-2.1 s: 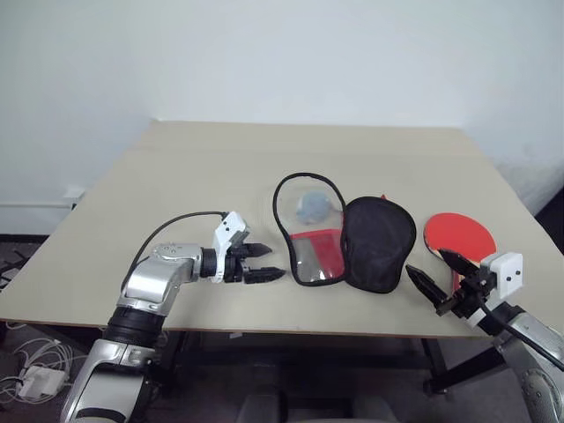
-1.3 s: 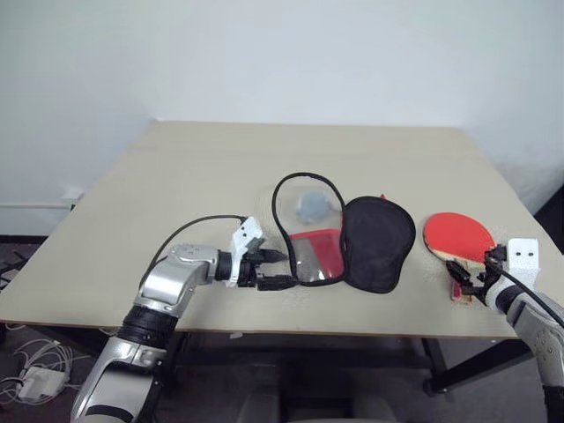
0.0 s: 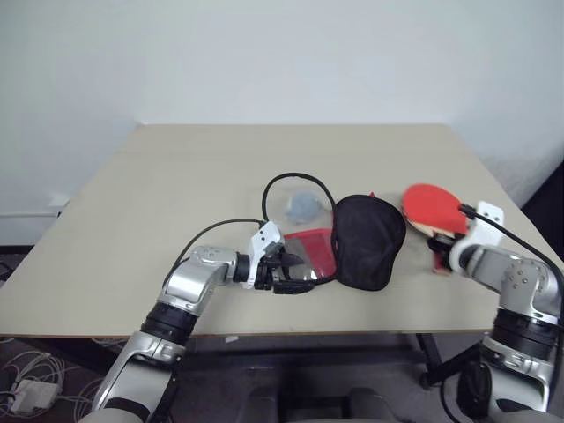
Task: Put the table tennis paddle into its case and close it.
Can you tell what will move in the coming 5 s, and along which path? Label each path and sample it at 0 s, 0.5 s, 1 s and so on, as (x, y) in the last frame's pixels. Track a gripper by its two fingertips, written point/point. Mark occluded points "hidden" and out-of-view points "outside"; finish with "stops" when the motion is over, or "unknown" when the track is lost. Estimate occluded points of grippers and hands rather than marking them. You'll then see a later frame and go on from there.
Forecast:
red table tennis paddle: (436, 219) (401, 214) (383, 224) (369, 231) (369, 232) (369, 234) (369, 234) (370, 234) (375, 234) stops
red and black paddle case: (332, 234) (332, 235) (330, 236) (329, 237) (330, 237) (331, 236) (331, 235) (332, 235) (337, 234) (357, 239) (373, 243)
left gripper: (306, 262)/(315, 286) (308, 263)/(317, 287) (309, 264)/(319, 289) (310, 265)/(320, 290) (314, 265)/(323, 289) (317, 264)/(326, 288) (311, 252)/(320, 275) (274, 206)/(289, 226) (236, 219)/(256, 231) (291, 228)/(310, 244) (338, 238)/(354, 255)
right gripper: (427, 241)/(446, 238) (394, 237)/(413, 234) (376, 244)/(395, 241) (361, 249)/(380, 247) (362, 250)/(380, 248) (360, 251)/(382, 248) (361, 247)/(396, 243) (403, 231)/(439, 229) (418, 252)/(450, 247) (431, 252)/(462, 252) (443, 251)/(472, 256)

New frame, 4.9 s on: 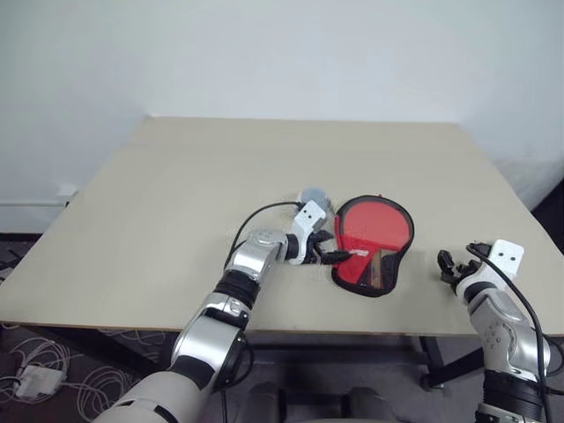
red table tennis paddle: (375, 235) (376, 236) (378, 237) (375, 241) (353, 263) (341, 276) (343, 276) (342, 276) stops
red and black paddle case: (373, 243) (374, 244) (377, 245) (373, 249) (349, 271) (334, 285) (336, 285) (335, 286) stops
blue and white plush keychain: (313, 204) (314, 204) (315, 204) (312, 205) (310, 210) (309, 213) (312, 213) (311, 214) (309, 215) (306, 216) (302, 219)
left gripper: (335, 235)/(352, 255) (350, 248)/(358, 254) (363, 246)/(368, 251) (358, 264)/(363, 267) (326, 288)/(332, 292) (310, 293)/(316, 299) (315, 252)/(324, 263) (327, 244)/(340, 265) (322, 252)/(335, 278) stops
right gripper: (441, 251)/(471, 256) (449, 249)/(478, 256) (452, 250)/(480, 257) (452, 252)/(480, 258) (450, 254)/(476, 258) (446, 251)/(472, 254) (438, 234)/(465, 238) (401, 219)/(428, 220) (340, 205)/(369, 201) (296, 212)/(321, 204) (296, 217)/(310, 210)

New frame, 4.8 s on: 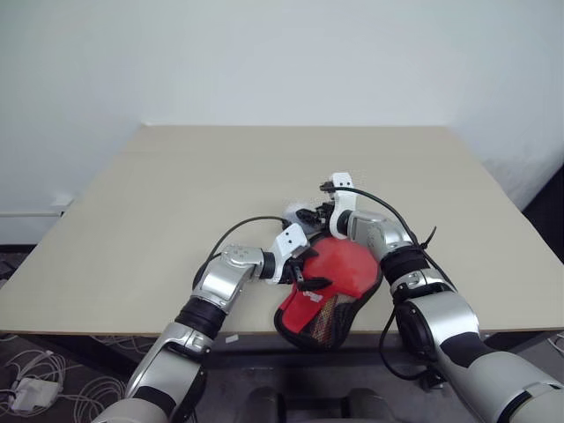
red table tennis paddle: (338, 278) (338, 278) (340, 278) (343, 278) (347, 279) (348, 280) stops
red and black paddle case: (331, 286) (331, 286) (333, 286) (336, 287) (341, 288) stops
blue and white plush keychain: (302, 217) (300, 222) (351, 211) (402, 217) (428, 254) (420, 281) (420, 281) (412, 283) (405, 291) (403, 307) (398, 343)
left gripper: (319, 254)/(332, 282) (320, 251)/(334, 279) (322, 251)/(336, 279) (325, 251)/(339, 279) (330, 251)/(344, 279) (332, 250)/(346, 278) (335, 251)/(349, 279) (334, 251)/(347, 279) (337, 251)/(350, 278) stops
right gripper: (295, 212)/(315, 205) (297, 224)/(303, 216) (352, 214)/(359, 207) (407, 226)/(415, 219) (431, 282)/(444, 277) (420, 333)/(438, 334) (431, 271)/(453, 267) (414, 271)/(434, 268) (408, 292)/(420, 286) (405, 314)/(413, 306) (401, 348)/(409, 341)

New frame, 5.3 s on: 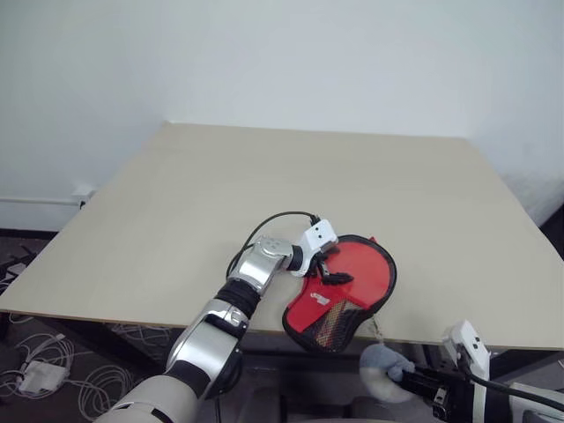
red table tennis paddle: (350, 283) (342, 294) (339, 295) (335, 296) (334, 295) (333, 294) (334, 294) (335, 294) (333, 295) (334, 294) (349, 264)
red and black paddle case: (342, 291) (332, 300) (328, 301) (325, 303) (323, 301) (323, 300) (323, 300) (324, 300) (323, 302) (323, 301) (341, 269)
blue and white plush keychain: (386, 373) (357, 399) (335, 396) (318, 386) (308, 390) (300, 411) (299, 405) (303, 401) (313, 392) (305, 375) (324, 371)
left gripper: (340, 250)/(354, 278) (340, 251)/(354, 279) (336, 252)/(350, 280) (331, 253)/(345, 281) (330, 253)/(344, 281) (329, 253)/(343, 281) (329, 253)/(343, 281) (330, 252)/(345, 280) (325, 255)/(338, 283) (319, 257)/(329, 285) (325, 251)/(335, 276)
right gripper: (391, 379)/(399, 370) (369, 408)/(375, 393) (348, 399)/(353, 384) (329, 383)/(332, 370) (328, 389)/(330, 374) (322, 412)/(314, 389) (317, 372)/(319, 343) (316, 325)/(330, 288) (373, 270)/(397, 256) (365, 280)/(386, 271) (389, 252)/(400, 247)

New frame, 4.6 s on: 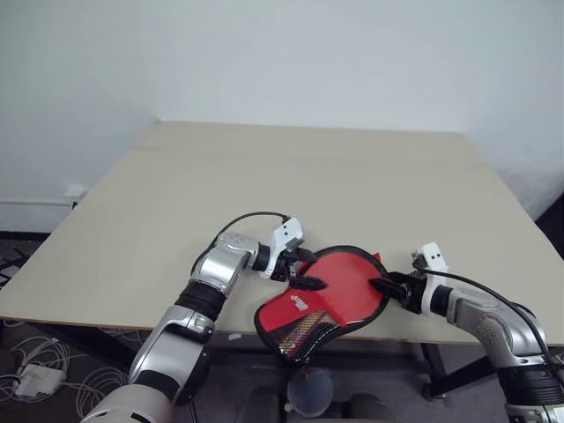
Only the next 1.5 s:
red table tennis paddle: (334, 294) (352, 257) (389, 236) (409, 233)
red and black paddle case: (323, 301) (345, 261) (383, 238) (402, 233)
blue and white plush keychain: (309, 391) (328, 366) (361, 299) (379, 260)
left gripper: (318, 258)/(327, 286) (326, 249)/(338, 274) (333, 249)/(345, 272) (335, 250)/(346, 273)
right gripper: (368, 281)/(387, 276) (394, 245)/(404, 240) (428, 231)/(434, 233) (449, 238)/(457, 240)

